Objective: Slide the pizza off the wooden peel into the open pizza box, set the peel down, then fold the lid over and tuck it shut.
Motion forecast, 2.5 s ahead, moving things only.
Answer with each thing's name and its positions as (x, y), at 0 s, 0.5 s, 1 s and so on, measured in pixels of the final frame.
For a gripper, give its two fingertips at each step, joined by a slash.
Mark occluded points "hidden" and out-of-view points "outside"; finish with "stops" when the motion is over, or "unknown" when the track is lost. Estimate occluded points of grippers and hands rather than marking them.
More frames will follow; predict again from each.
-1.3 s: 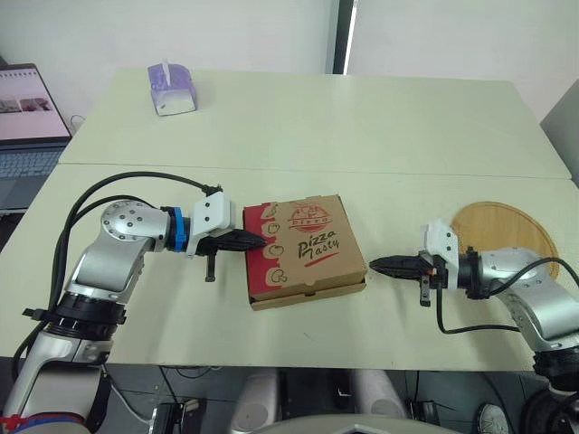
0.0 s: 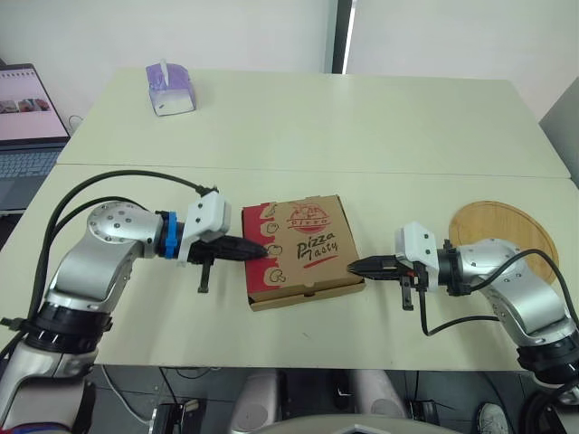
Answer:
cardboard pizza box: (303, 251) (303, 251) (303, 251) (306, 252) (313, 254) (322, 256)
left gripper: (268, 250)/(267, 253) (258, 239)/(257, 242) (249, 228)/(248, 231) (248, 226)/(247, 228) (259, 236)/(258, 238) (270, 239)/(269, 241)
right gripper: (347, 267)/(348, 269) (354, 251)/(355, 253) (361, 235)/(362, 237) (366, 230)/(366, 233) (366, 243)/(366, 246) (372, 250)/(372, 252)

